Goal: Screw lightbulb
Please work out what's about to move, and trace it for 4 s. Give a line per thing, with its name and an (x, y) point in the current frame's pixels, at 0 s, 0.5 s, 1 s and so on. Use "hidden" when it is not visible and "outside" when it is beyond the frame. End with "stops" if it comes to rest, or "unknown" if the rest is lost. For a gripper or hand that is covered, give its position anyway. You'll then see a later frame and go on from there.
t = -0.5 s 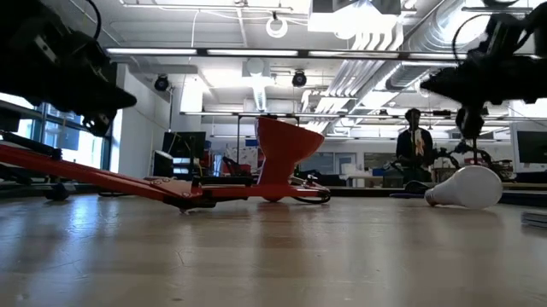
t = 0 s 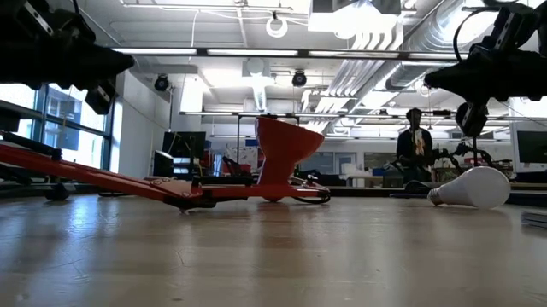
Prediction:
white lightbulb: (473, 188) (461, 188) (449, 188) (453, 188) (466, 188) (470, 188) (468, 188) (457, 188) (449, 188)

